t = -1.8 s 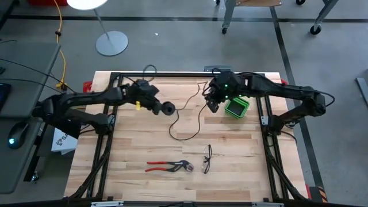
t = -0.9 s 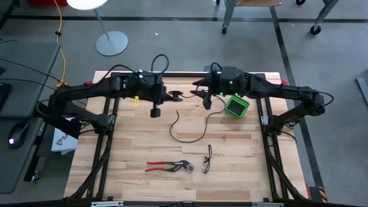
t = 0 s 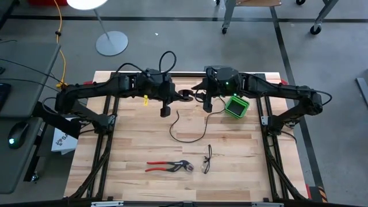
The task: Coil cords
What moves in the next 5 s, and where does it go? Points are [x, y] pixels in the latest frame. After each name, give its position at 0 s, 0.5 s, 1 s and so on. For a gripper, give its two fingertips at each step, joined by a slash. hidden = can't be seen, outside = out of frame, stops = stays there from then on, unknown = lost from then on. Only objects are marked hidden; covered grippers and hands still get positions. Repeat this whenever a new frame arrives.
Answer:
black cord spool: [185, 95] [186, 98] [187, 99] [187, 89] [182, 86] [179, 85] [177, 80] [169, 62] [170, 56] [170, 49] [171, 45]
thin black cord: [200, 120] [200, 121] [200, 121] [199, 118] [199, 117] [198, 117] [198, 116] [196, 111] [193, 109] [191, 107] [187, 106]
robot's left gripper: [182, 98]/[182, 98] [183, 101]/[183, 101] [183, 99]/[183, 100] [169, 95]/[170, 100] [175, 88]/[176, 92] [175, 90]/[176, 93] [174, 87]/[174, 87] [165, 62]/[165, 62] [166, 50]/[166, 50] stops
robot's right gripper: [190, 95]/[191, 90] [190, 96]/[191, 92] [190, 96]/[190, 96] [191, 86]/[191, 86] [185, 83]/[185, 83] [184, 82]/[184, 82] [184, 81]/[184, 81] [196, 78]/[198, 71] [187, 69]/[189, 63] [188, 69]/[190, 66] [184, 72]/[184, 71]

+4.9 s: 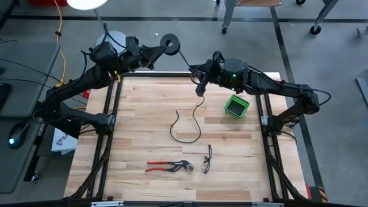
black cord spool: [170, 44] [172, 49] [172, 59] [165, 69] [158, 80] [152, 77] [151, 64] [151, 53] [150, 50] [149, 49] [159, 50]
thin black cord: [189, 105] [181, 108] [178, 110] [178, 113] [179, 115] [178, 114] [178, 109] [178, 105] [178, 104] [178, 104] [175, 105]
robot's left gripper: [166, 47]/[166, 47] [167, 52]/[167, 52] [167, 65]/[167, 65] [160, 77]/[160, 77] [150, 87]/[150, 87] [147, 81]/[147, 81] [145, 62]/[145, 62] [146, 53]/[146, 53] [144, 52]/[144, 52] [141, 50]/[141, 50] [150, 46]/[150, 46]
robot's right gripper: [188, 69]/[189, 68] [166, 77]/[166, 77] [153, 70]/[153, 70] [155, 65]/[155, 65] [156, 66]/[156, 66] [161, 67]/[161, 67] [161, 67]/[161, 67] [161, 73]/[163, 67] [167, 71]/[169, 64] [169, 71]/[170, 68] [160, 77]/[160, 77]

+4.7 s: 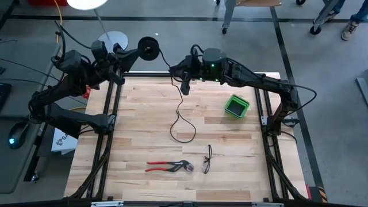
black cord spool: [148, 48] [164, 50] [169, 59] [169, 67] [160, 73] [155, 66] [150, 59] [149, 55] [149, 52] [149, 49] [152, 48]
thin black cord: [178, 103] [174, 105] [174, 107] [175, 109] [177, 112] [177, 109] [177, 106] [177, 105] [177, 104] stops
robot's left gripper: [141, 49]/[141, 49] [157, 48]/[157, 48] [163, 57]/[163, 57] [163, 68]/[163, 68] [156, 78]/[156, 78] [150, 83]/[150, 83] [144, 65]/[144, 65] [141, 50]/[141, 50] [140, 49]/[140, 49] [144, 48]/[144, 48] [146, 47]/[146, 47]
robot's right gripper: [169, 70]/[169, 69] [157, 77]/[157, 77] [157, 63]/[157, 63] [158, 58]/[158, 58] [159, 57]/[159, 57] [161, 60]/[161, 60] [162, 62]/[162, 62] [161, 65]/[161, 63] [162, 71]/[165, 64] [168, 77]/[170, 69] [169, 74]/[171, 66]

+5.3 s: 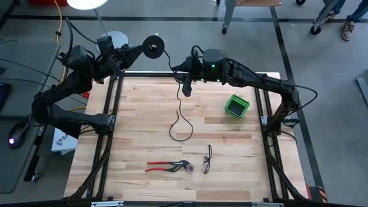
black cord spool: [153, 47] [153, 45] [166, 50] [171, 55] [168, 67] [163, 78] [157, 85] [155, 85] [153, 75] [149, 57] [146, 49]
thin black cord: [179, 102] [178, 100] [173, 102] [171, 105] [167, 110] [166, 114] [167, 116] [167, 116] [167, 113] [166, 106] [173, 95]
robot's left gripper: [145, 46]/[145, 46] [146, 45]/[146, 45] [160, 48]/[160, 48] [165, 51]/[165, 51] [166, 65]/[166, 65] [157, 78]/[157, 78] [150, 84]/[150, 84] [150, 89]/[150, 89] [148, 72]/[148, 72] [143, 54]/[143, 54] [138, 45]/[138, 45]
robot's right gripper: [170, 74]/[171, 69] [168, 72]/[168, 72] [157, 75]/[157, 75] [155, 68]/[155, 68] [157, 63]/[157, 63] [157, 63]/[157, 63] [157, 69]/[157, 69] [158, 71]/[158, 71] [160, 70]/[160, 70] [161, 70]/[162, 67] [159, 74]/[162, 68]

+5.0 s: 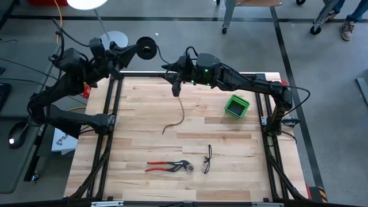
black cord spool: [146, 48] [147, 45] [154, 46] [156, 46] [157, 47] [164, 49] [166, 57] [164, 68] [161, 80] [158, 84] [156, 82]
thin black cord: [174, 94] [172, 91] [173, 92] [175, 92] [173, 92] [169, 94] [167, 98] [167, 102] [168, 106] stops
robot's left gripper: [139, 45]/[139, 45] [139, 43]/[139, 43] [147, 43]/[147, 43] [147, 43]/[147, 43] [147, 43]/[147, 43] [157, 44]/[157, 44] [161, 51]/[161, 51] [166, 65]/[166, 65] [159, 77]/[159, 77] [151, 81]/[151, 81] [151, 79]/[151, 79]
robot's right gripper: [159, 74]/[162, 67] [164, 71]/[166, 64] [168, 66]/[171, 59] [170, 67]/[172, 61] [169, 69]/[169, 69] [157, 74]/[157, 74] [158, 65]/[158, 65] [157, 64]/[157, 64] [157, 64]/[157, 64] [159, 65]/[159, 65] [161, 65]/[161, 65]

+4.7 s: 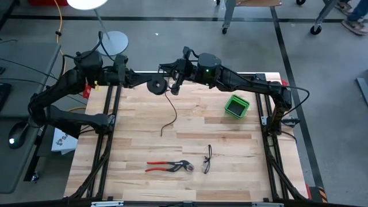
black cord spool: [157, 85] [156, 80] [151, 64] [149, 58] [162, 66] [171, 71] [175, 71] [177, 69] [177, 66] stops
thin black cord: [168, 107] [169, 104] [170, 99] [169, 97] [172, 102] [176, 106] [181, 108] [180, 106] stops
robot's left gripper: [151, 80]/[151, 80] [150, 76]/[150, 76] [145, 59]/[145, 59] [144, 54]/[144, 54] [154, 63]/[154, 63] [167, 69]/[167, 69] [173, 72]/[173, 72] [172, 69]/[172, 69] [160, 66]/[161, 72] [168, 65]/[169, 71] [170, 68]/[171, 74]
robot's right gripper: [160, 65]/[160, 65] [162, 64]/[162, 64] [163, 63]/[163, 63] [162, 66]/[164, 62] [175, 69]/[176, 63] [181, 77]/[181, 70] [180, 79]/[180, 73] [181, 74]/[181, 74] [184, 68]/[184, 68] stops

